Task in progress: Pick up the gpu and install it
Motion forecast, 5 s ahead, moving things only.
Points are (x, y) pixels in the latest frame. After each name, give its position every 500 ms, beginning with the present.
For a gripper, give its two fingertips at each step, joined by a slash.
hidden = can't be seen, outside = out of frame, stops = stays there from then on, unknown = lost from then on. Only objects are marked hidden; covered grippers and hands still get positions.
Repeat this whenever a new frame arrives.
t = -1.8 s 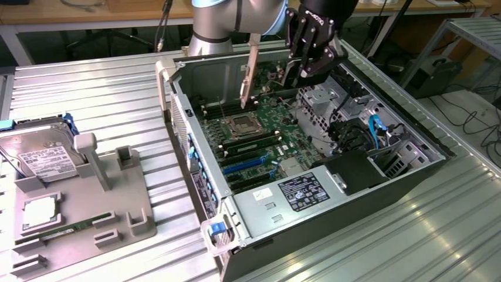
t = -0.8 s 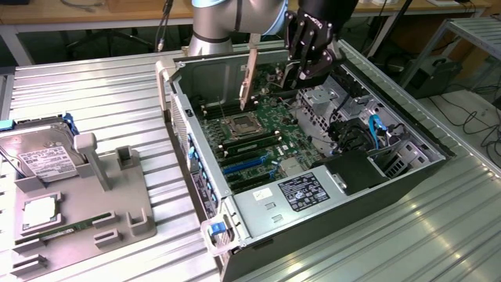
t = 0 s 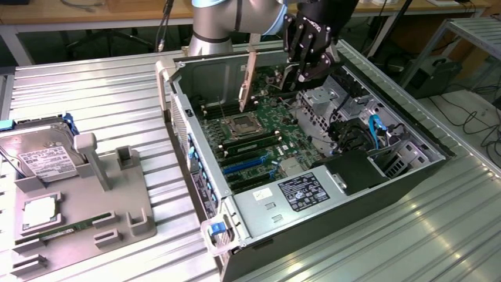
green graphics card: (284, 77) (283, 79) (282, 81) (281, 83) (280, 84) (279, 85) (278, 87) (277, 88) (276, 90) stops
gripper: (291, 81)/(296, 88) (290, 83)/(295, 89) (288, 84)/(293, 91) (287, 86)/(292, 92) (286, 87)/(291, 94) (285, 88)/(290, 95) (284, 89)/(289, 96) (283, 91)/(288, 98) (283, 92)/(287, 99) stops

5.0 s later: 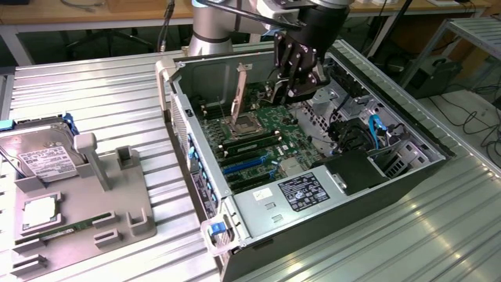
green graphics card: (275, 93) (274, 94) (274, 96) (273, 97) (273, 98) (272, 100) (271, 101) (271, 103) (269, 105) stops
gripper: (282, 95)/(286, 101) (281, 96)/(285, 103) (280, 97)/(285, 104) (280, 99)/(284, 105) (279, 100)/(284, 107) (279, 101)/(283, 108) (278, 102)/(282, 109) (277, 104)/(282, 111) (276, 107)/(280, 114) stops

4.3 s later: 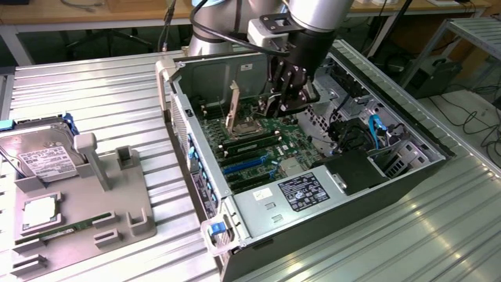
green graphics card: (268, 107) (267, 108) (266, 109) (265, 110) (265, 111) (264, 113) (263, 114) (262, 116) (261, 119) (260, 122) (259, 125)
gripper: (275, 108)/(279, 115) (274, 108)/(278, 115) (273, 109)/(278, 116) (273, 110)/(277, 117) (272, 111)/(276, 118) (271, 112)/(275, 119) (270, 114)/(274, 121) (269, 115)/(273, 122) (268, 117)/(272, 125) (268, 121)/(272, 128) (267, 124)/(271, 131)

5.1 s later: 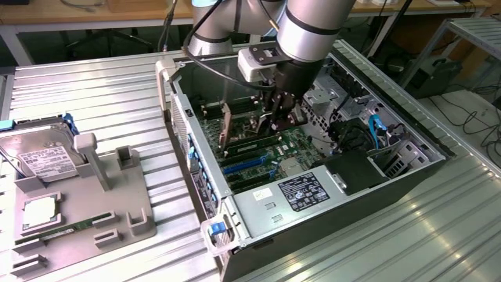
green graphics card: (259, 125) (258, 128) (257, 130) (256, 132) (253, 138) (251, 142) (248, 146) (248, 147) (247, 149) stops
gripper: (267, 125)/(271, 132) (266, 127)/(270, 134) (265, 130)/(269, 136) (263, 132)/(267, 139) (261, 139)/(265, 146) (259, 142)/(263, 149) (258, 144)/(261, 151) (257, 146)/(260, 153) (255, 148)/(258, 155) stops

